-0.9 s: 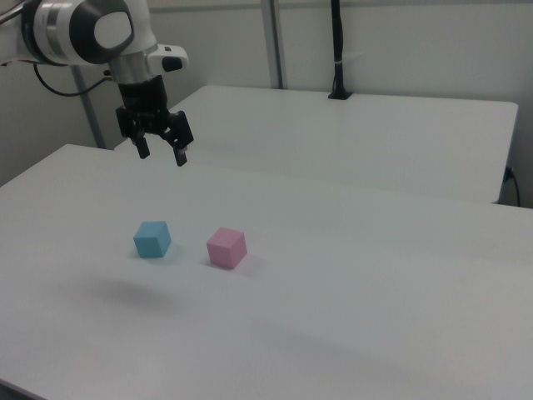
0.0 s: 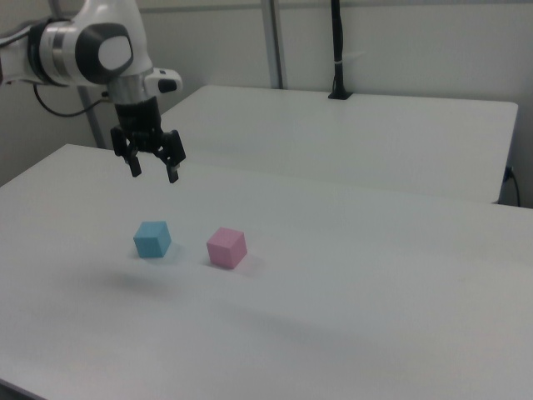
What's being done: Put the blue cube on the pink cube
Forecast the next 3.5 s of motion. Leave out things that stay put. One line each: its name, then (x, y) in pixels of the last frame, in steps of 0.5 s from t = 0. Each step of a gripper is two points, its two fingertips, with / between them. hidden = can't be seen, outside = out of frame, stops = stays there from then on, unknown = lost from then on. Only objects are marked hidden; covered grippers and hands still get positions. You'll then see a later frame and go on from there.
blue cube: (152, 239) (152, 239) (168, 229) (187, 217) (206, 213) (221, 223) (222, 225) (223, 227)
gripper: (174, 180)/(140, 175) (164, 221)/(131, 219) (168, 241)/(137, 240) (175, 227)/(156, 226) (226, 216)/(207, 213) (235, 227)/(211, 223) (229, 205)/(197, 200) (199, 169)/(166, 164)

